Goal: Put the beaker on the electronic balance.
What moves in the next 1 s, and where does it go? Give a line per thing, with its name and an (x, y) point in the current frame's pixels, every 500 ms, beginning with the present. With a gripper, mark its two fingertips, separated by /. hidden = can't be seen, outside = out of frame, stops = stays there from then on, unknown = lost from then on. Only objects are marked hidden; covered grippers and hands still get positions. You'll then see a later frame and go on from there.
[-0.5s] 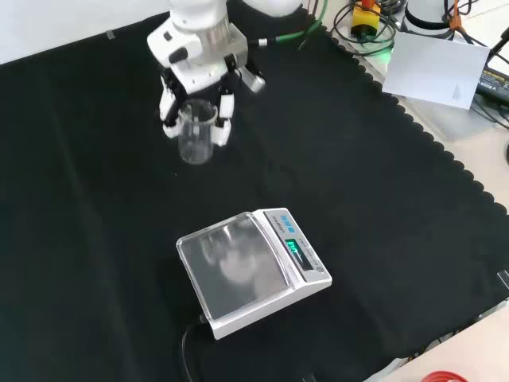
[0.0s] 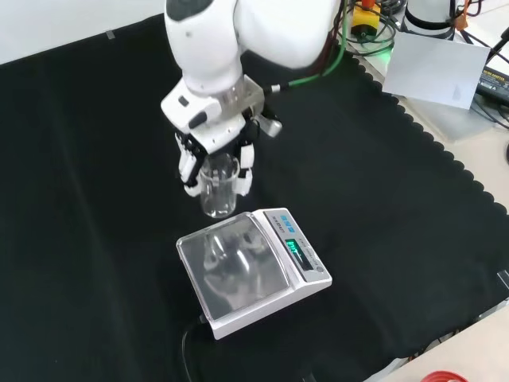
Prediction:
clear glass beaker: (219, 185) (236, 236) (242, 248)
robot gripper: (196, 192)/(239, 189) (214, 244)/(257, 234) (192, 267)/(273, 253)

